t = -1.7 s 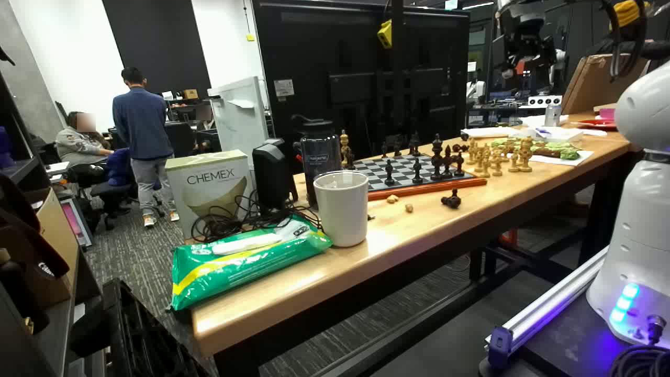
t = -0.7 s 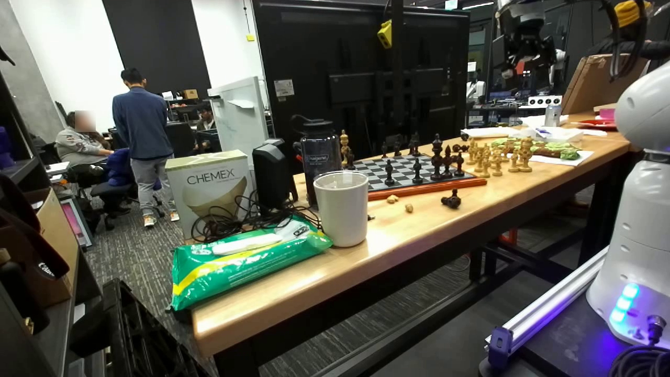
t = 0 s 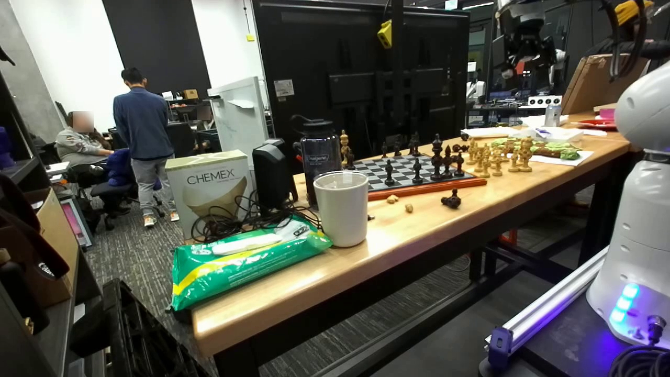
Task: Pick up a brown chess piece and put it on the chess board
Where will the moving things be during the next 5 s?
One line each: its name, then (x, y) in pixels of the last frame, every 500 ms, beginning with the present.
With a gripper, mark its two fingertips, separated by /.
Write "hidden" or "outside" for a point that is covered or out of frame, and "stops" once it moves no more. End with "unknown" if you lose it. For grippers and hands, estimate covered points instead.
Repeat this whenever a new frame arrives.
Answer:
gripper: (507, 76)/(537, 78) (507, 76)/(537, 78) (499, 76)/(529, 77) (490, 75)/(521, 77) (480, 73)/(512, 76) (467, 71)/(502, 74) (456, 71)/(493, 75) (442, 71)/(480, 76) (421, 72)/(460, 78) (400, 73)/(440, 80) (411, 78)/(456, 83)

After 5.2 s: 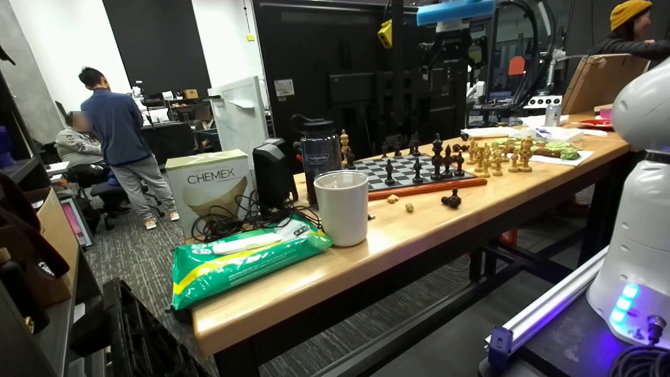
gripper: (421, 80)/(468, 83) (439, 71)/(493, 73) (451, 64)/(508, 66) (466, 63)/(521, 65) (479, 67)/(533, 69) (489, 72)/(544, 75) (496, 79)/(549, 82) (501, 84)/(550, 87) (504, 88)/(552, 91) (507, 96)/(554, 98) (511, 102)/(556, 104)

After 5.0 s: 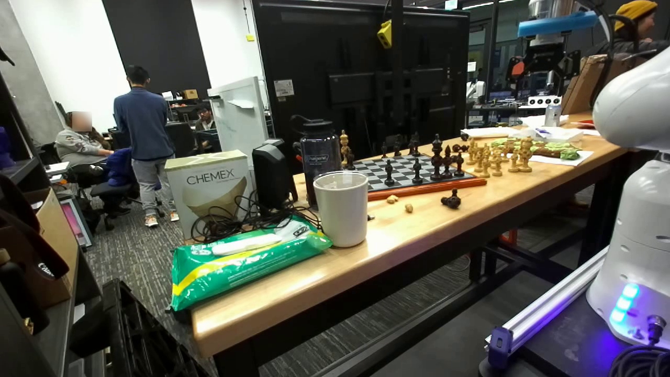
gripper: (511, 102)/(556, 104) (512, 108)/(556, 111) (512, 118)/(553, 119) (509, 123)/(550, 124) (509, 125)/(549, 126) (509, 128)/(549, 129) (509, 130)/(548, 132) (509, 132)/(548, 134) (510, 135)/(550, 136) stops

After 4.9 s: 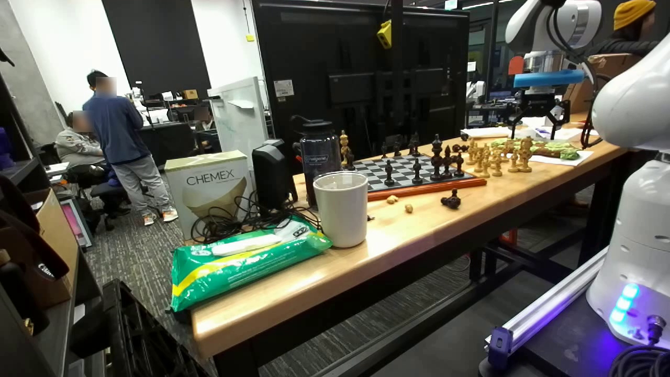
light brown chess piece: (524, 155) (524, 155) (524, 155) (524, 155) (524, 155) (524, 155) (524, 155) (523, 150) (517, 116) (484, 70) (447, 57)
gripper: (512, 138)/(552, 139) (513, 136)/(553, 137) (513, 136)/(553, 137) (513, 136)/(553, 137) (512, 137)/(551, 138) (511, 138)/(547, 139) (517, 141)/(540, 141) (520, 137)/(532, 138) (515, 100)/(527, 101) (484, 51)/(499, 52) (447, 35)/(462, 37)

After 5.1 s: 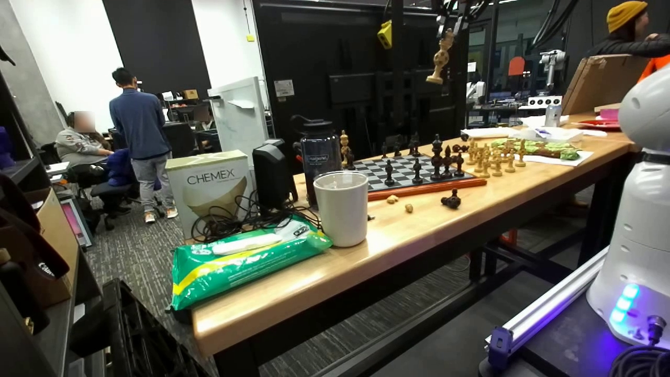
light brown chess piece: (440, 59) (431, 63) (422, 67) (414, 71) (411, 76) (408, 82) (405, 86) (401, 92) (398, 99) (397, 105) (397, 111)
gripper: (440, 37)/(454, 39) (430, 41)/(443, 43) (420, 45)/(433, 46) (410, 49)/(424, 50) (405, 54)/(418, 54) (402, 60)/(415, 60) (398, 65)/(412, 65) (396, 71)/(409, 71) (394, 78)/(407, 78) (393, 85)/(406, 85) (392, 92)/(405, 92)

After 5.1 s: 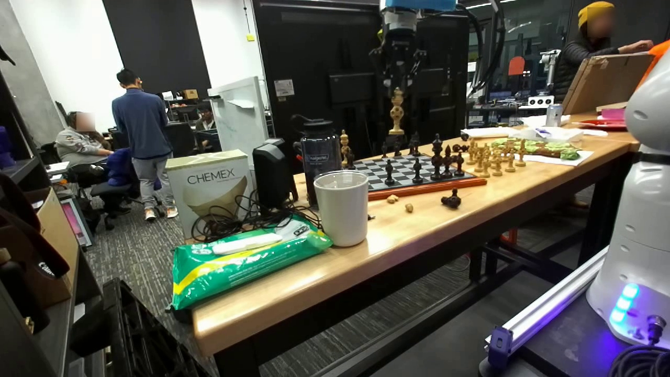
light brown chess piece: (397, 112) (397, 124) (399, 130) (401, 135) (401, 140) (401, 144) (400, 148) (400, 149) (400, 152) stops
gripper: (392, 93)/(405, 93) (393, 105)/(406, 105) (394, 112)/(407, 112) (395, 117)/(409, 117) (395, 122)/(409, 122) (395, 127)/(409, 127) (395, 131)/(408, 131) (395, 132)/(408, 132) (395, 134)/(408, 134) stops

